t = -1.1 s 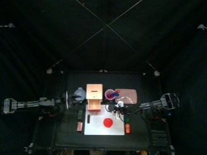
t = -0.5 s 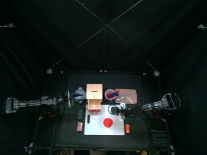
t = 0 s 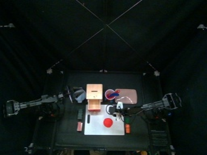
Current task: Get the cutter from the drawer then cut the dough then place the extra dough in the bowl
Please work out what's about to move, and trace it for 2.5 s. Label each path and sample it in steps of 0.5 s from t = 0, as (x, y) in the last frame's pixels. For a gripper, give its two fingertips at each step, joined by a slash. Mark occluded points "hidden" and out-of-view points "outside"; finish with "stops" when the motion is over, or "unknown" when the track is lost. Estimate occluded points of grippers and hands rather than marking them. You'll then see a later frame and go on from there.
robot's left gripper: (81, 87)/(83, 92) (88, 74)/(91, 77) (94, 72)/(96, 75) (98, 82)/(99, 85) stops
robot's right gripper: (111, 116)/(111, 109) (100, 117)/(100, 114) (96, 120)/(96, 120) (92, 121)/(92, 120) (92, 117)/(92, 117) (91, 109)/(91, 109)

